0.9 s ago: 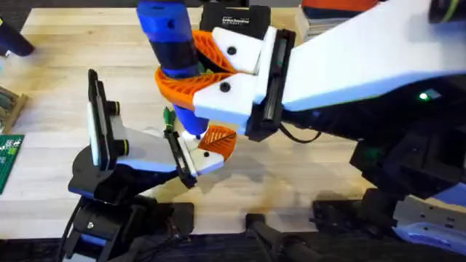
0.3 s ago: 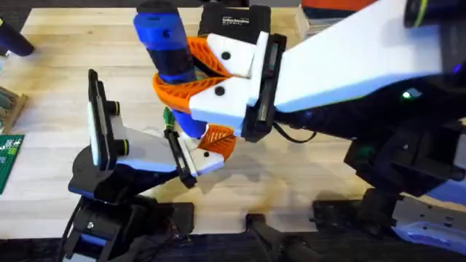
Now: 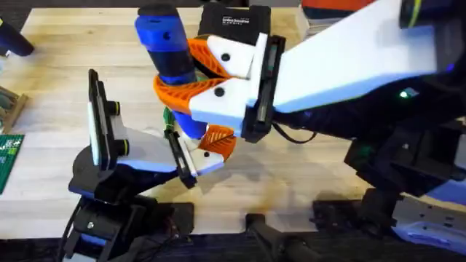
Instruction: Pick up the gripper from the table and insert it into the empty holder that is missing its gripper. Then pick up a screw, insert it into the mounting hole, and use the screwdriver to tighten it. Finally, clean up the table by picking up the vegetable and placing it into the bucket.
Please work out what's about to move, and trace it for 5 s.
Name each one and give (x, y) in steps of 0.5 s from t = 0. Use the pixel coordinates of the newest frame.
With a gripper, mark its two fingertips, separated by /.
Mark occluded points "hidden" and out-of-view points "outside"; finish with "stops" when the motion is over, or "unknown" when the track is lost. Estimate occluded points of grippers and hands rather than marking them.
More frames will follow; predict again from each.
blue electric screwdriver: (176, 76) (176, 76) (175, 76) (236, 68) (297, 60) hidden hidden (317, 80) stops
left gripper: (236, 132)/(237, 134) (236, 132)/(237, 134) (236, 132)/(237, 134) (236, 132)/(237, 134) (236, 132)/(237, 134) (236, 132)/(237, 134) (234, 130)/(239, 137) (215, 111)/(240, 142) (186, 100)/(223, 117) (154, 116)/(196, 113) (154, 130)/(188, 122)
right gripper: (154, 79)/(170, 47) (155, 80)/(171, 48) (154, 79)/(170, 47) (221, 72)/(232, 49) (288, 65)/(294, 51) (305, 82)/(309, 67) (303, 102)/(310, 62) (292, 89)/(312, 51) (278, 76)/(307, 53) (275, 74)/(306, 54) (275, 74)/(306, 54)

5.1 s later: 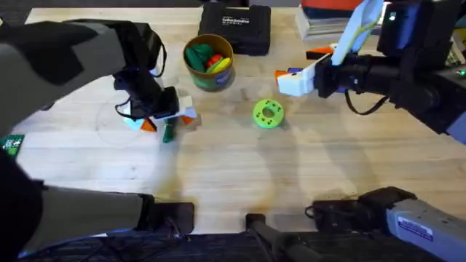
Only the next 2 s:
green toy vegetable: (169, 124) (178, 109) (201, 49) (210, 41) (216, 55)
left gripper: (155, 132)/(187, 124) (171, 111)/(182, 108) (194, 47)/(205, 44) (204, 37)/(215, 37) (197, 36)/(226, 44)

